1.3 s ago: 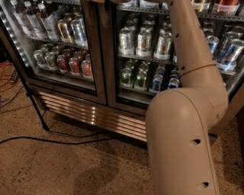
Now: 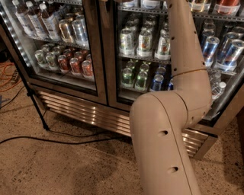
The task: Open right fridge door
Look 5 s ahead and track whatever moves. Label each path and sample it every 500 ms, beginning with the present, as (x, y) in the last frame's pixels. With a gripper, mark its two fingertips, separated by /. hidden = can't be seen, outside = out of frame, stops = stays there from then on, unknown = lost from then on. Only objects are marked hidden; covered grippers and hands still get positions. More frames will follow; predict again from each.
steel-framed glass fridge door: (173, 60) (173, 60) (173, 60) (172, 58) (172, 56) (173, 55) (172, 51) (170, 49) (167, 48) (164, 46) (159, 45)
robot gripper with yellow fingers: outside outside outside (93, 3)/(93, 0) (91, 7)/(91, 3) (88, 11)/(88, 7) (87, 14)/(87, 9) stops

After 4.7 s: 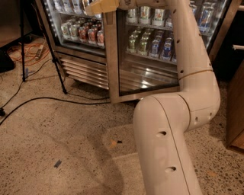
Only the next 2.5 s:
steel-framed glass fridge door: (163, 46) (158, 45) (153, 44) (159, 46) (170, 47) (178, 48)

